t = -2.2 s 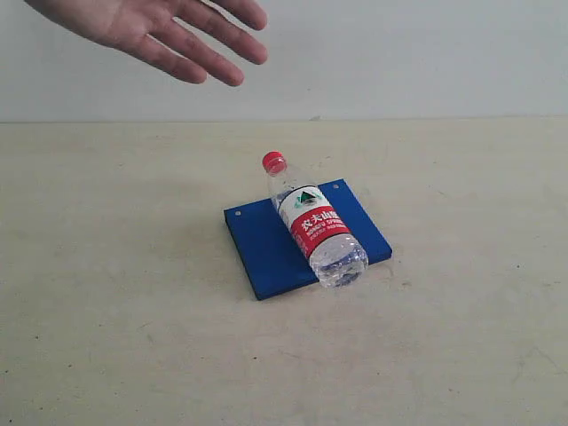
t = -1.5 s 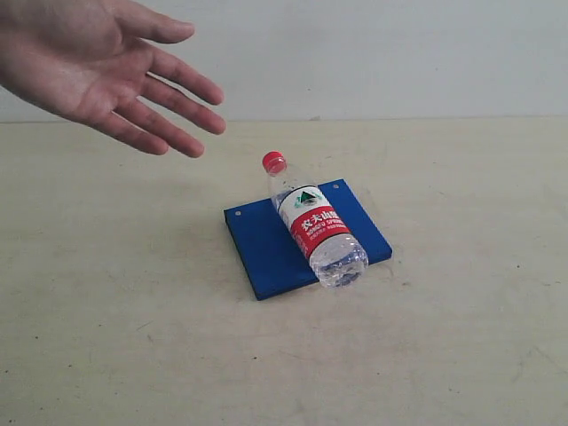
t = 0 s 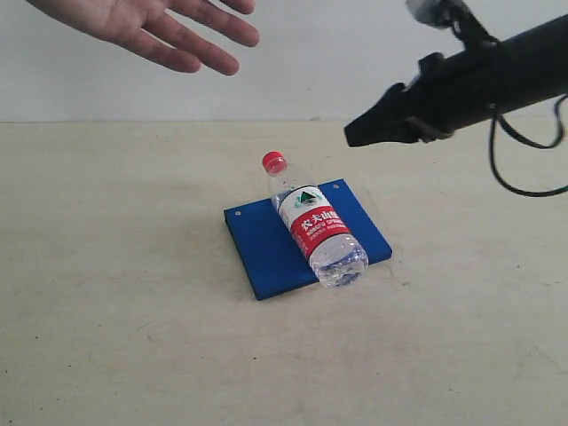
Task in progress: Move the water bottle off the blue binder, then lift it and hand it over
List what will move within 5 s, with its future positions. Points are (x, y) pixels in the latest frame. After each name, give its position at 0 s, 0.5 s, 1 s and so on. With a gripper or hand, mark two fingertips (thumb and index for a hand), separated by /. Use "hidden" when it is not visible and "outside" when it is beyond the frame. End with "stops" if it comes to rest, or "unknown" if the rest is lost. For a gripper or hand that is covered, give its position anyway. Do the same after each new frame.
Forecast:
clear water bottle with red cap: (314, 222) (314, 222) (326, 225) (397, 151) (438, 129) (448, 126) (453, 122) hidden (453, 122) stops
human hand: (217, 0)/(250, 7) (215, 0)/(254, 3) (203, 0)/(246, 0) outside outside outside outside outside (222, 0)/(266, 0) (230, 0)/(274, 0) (248, 0)/(293, 0)
robot's left gripper: outside outside outside outside outside outside outside outside outside outside (36, 201)/(40, 200)
robot's right gripper: (346, 136)/(358, 134) (235, 107)/(286, 102) (249, 189)/(268, 185) (390, 56)/(411, 52) (462, 73)/(484, 68) (463, 66)/(486, 59) outside (318, 180)/(320, 179) (356, 329)/(363, 320) (334, 323)/(377, 295) (332, 301)/(372, 269)

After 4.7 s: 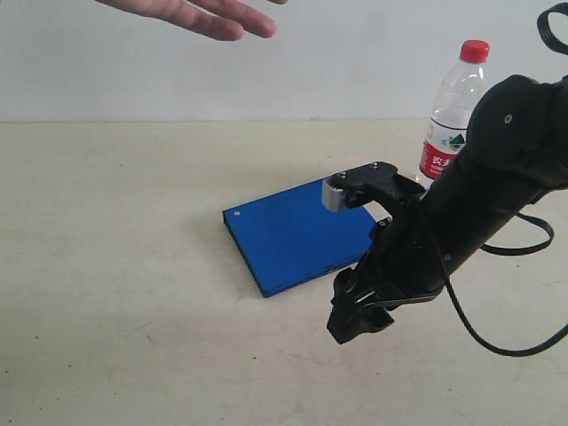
blue binder: (306, 233) (306, 233) (306, 233) (306, 233) (280, 233) (255, 233) (259, 236) (287, 270) (305, 302) (308, 309) (308, 309)
human hand: (235, 0)/(280, 0) (257, 0)/(302, 0) (271, 0)/(317, 20) (244, 0)/(286, 4) (257, 0)/(303, 2) (271, 0)/(319, 0) (283, 0)/(330, 3) (264, 0)/(313, 18) (188, 0)/(233, 27) (198, 0)/(244, 13) (193, 0)/(233, 32)
robot's left gripper: outside (118, 248)/(121, 248) (176, 212)/(215, 205) (206, 248)/(241, 247) (214, 241)/(249, 242) (214, 240)/(249, 242) (212, 219)/(247, 221) (183, 161)/(217, 164) (176, 211)/(211, 216) (186, 217)/(223, 224) (203, 295)/(242, 288)
robot's right gripper: (335, 332)/(378, 304) (319, 291)/(365, 271) (315, 202)/(357, 208) (345, 219)/(382, 218) (341, 228)/(376, 226) (304, 229)/(322, 234) (310, 221)/(311, 221) (366, 282)/(366, 282) (385, 313)/(386, 313) (324, 361)/(339, 347) (310, 234)/(336, 214)

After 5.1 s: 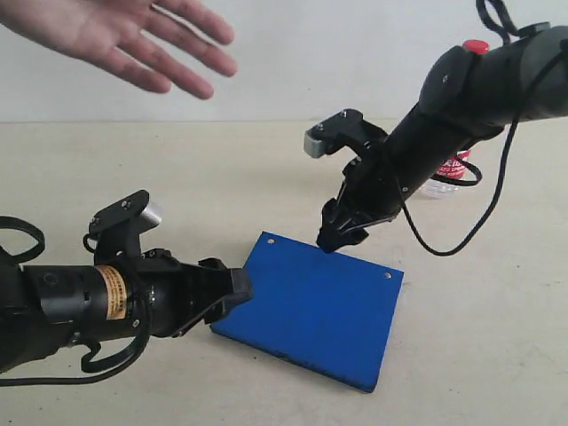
blue binder: (308, 309) (293, 314) (275, 309) (253, 291) (241, 294) (241, 294) (241, 294) (227, 298) (227, 298) (240, 288) (245, 268)
human hand: (191, 0)/(229, 37) (167, 0)/(203, 21) (146, 0)/(182, 15) (130, 0)/(167, 19) (115, 0)/(153, 6) (98, 0)/(135, 11) (182, 0)/(224, 13) (209, 0)/(247, 12) (213, 0)/(256, 0) outside outside
robot's left gripper: (211, 298)/(250, 290) (234, 355)/(275, 355) (229, 355)/(270, 350) (208, 335)/(249, 327) (161, 280)/(201, 269) (158, 278)/(214, 266) (156, 300)/(212, 292) (155, 303)/(212, 301) (157, 306)/(213, 294) (190, 275)/(240, 256) (243, 259)/(262, 253)
robot's right gripper: (321, 245)/(347, 223) (350, 259)/(378, 243) (324, 289)/(344, 280) (309, 249)/(315, 248) (328, 294)/(328, 294) (302, 255)/(337, 251) (269, 274)/(297, 284) (255, 237)/(271, 247) (267, 250)/(286, 258) (280, 263)/(302, 271) (271, 268)/(288, 276)

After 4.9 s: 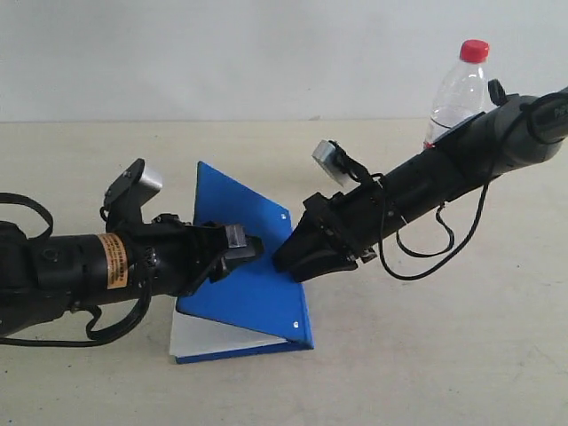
blue binder: (243, 271) (255, 256) (244, 233) (256, 213) (236, 233) (238, 250) (264, 247) (344, 224) (407, 255) (416, 317) (409, 299)
human hand: outside outside outside outside (155, 0)/(204, 0) (165, 4)/(213, 6) (173, 1)/(219, 1) (204, 5)/(273, 15) (228, 37)/(320, 24) (227, 67)/(326, 17) (217, 39)/(313, 10)
robot's left gripper: (245, 258)/(267, 250) (245, 243)/(262, 241) (224, 216)/(239, 212) (247, 206)/(259, 200) (191, 258)/(238, 254) (138, 203)/(187, 197) (35, 113)/(39, 113) outside outside outside outside
robot's right gripper: (270, 266)/(288, 276) (312, 260)/(329, 266) (306, 275)/(342, 277) (265, 240)/(293, 240) (254, 207)/(272, 212) (263, 216)/(269, 217) (278, 216)/(283, 214) (350, 101)/(358, 91) (436, 272)/(447, 255) (435, 243)/(448, 228) (422, 234)/(435, 219)

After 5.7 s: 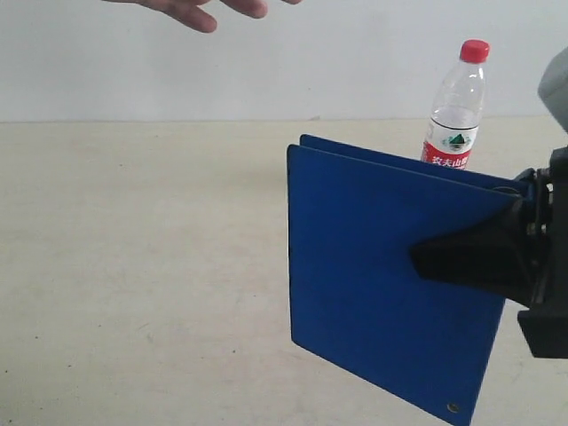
blue binder: (399, 273) (368, 189) (281, 130) (174, 90) (157, 68) (184, 70) (212, 106) (201, 95) (201, 94) (210, 94) (214, 90)
human hand: (202, 0)/(296, 0) (167, 9)/(271, 5) (147, 11)/(235, 4) (134, 5)/(192, 0) (123, 0)/(172, 0) (151, 2)/(197, 0) (185, 10)/(219, 0) (171, 0)/(207, 0) (171, 1)/(207, 0) (179, 0)/(214, 0) (179, 0)/(215, 0)
robot's right gripper: (418, 255)/(428, 237) (391, 175)/(405, 161) (246, 171)/(260, 156) (200, 78)/(236, 56) outside (529, 222)/(529, 221) (446, 300)/(446, 300) outside outside stops

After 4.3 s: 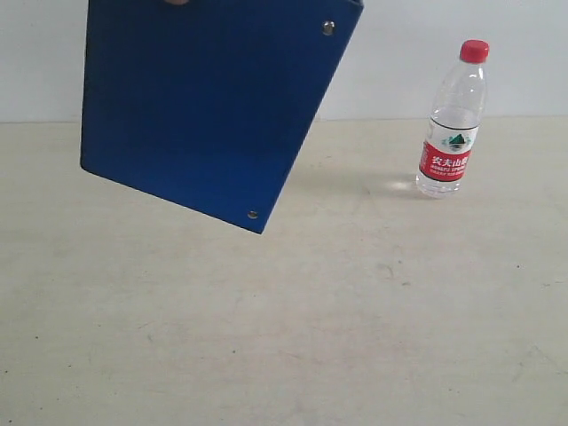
blue binder: (209, 95) (212, 91) (218, 87) (228, 78) (226, 79) (215, 76) (207, 70) (218, 100) (227, 87) (235, 67) (216, 61)
human hand: (178, 0)/(214, 0) (179, 0)/(215, 0) outside outside outside outside outside (190, 12)/(217, 0) outside outside outside

